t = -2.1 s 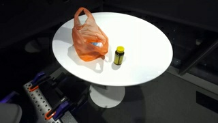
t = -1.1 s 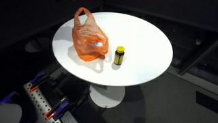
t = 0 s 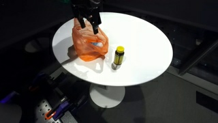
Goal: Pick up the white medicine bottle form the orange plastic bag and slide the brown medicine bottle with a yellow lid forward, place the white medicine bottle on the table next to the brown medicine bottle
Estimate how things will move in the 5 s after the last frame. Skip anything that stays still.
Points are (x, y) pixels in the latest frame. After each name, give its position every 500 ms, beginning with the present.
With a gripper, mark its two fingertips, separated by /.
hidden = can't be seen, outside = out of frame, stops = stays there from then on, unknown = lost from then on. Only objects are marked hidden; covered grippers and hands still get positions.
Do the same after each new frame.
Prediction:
black robot gripper: (83, 28)/(96, 33) (86, 30)/(98, 36) (84, 31)/(96, 37) (82, 34)/(94, 40) (80, 37)/(92, 43) (77, 38)/(88, 45) (73, 39)/(84, 46) (70, 38)/(82, 46) (70, 38)/(82, 45) (73, 37)/(85, 45) (76, 39)/(84, 44)

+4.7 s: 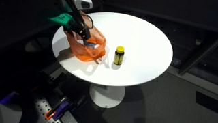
white medicine bottle: (83, 47) (82, 47) (83, 43) (89, 41) (98, 42) (107, 43) (108, 56) (110, 65) (113, 66) (116, 61) (118, 57)
brown bottle with yellow lid: (119, 56) (119, 56) (119, 56) (119, 56) (119, 56) (119, 56) (119, 56) (119, 56) (119, 55) (118, 53) (117, 51)
black robot gripper: (73, 37)/(85, 44) (78, 40)/(83, 44) (79, 36)/(85, 40) (86, 34)/(91, 38) (95, 33)/(100, 38) (104, 33)/(110, 39) (105, 47)/(110, 53) (108, 56)/(112, 62) (111, 57)/(115, 63) (114, 53)/(118, 58) (117, 49)/(121, 54)

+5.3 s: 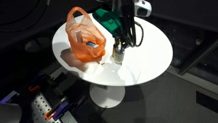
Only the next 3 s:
white medicine bottle: (119, 55) (118, 49) stops
brown bottle with yellow lid: (117, 49) (117, 44) (117, 41) stops
black robot gripper: (118, 46)/(121, 52) (116, 41)/(120, 46) (117, 39)/(121, 45) (110, 31)/(119, 39) (103, 23)/(116, 33) (96, 9)/(110, 19) outside

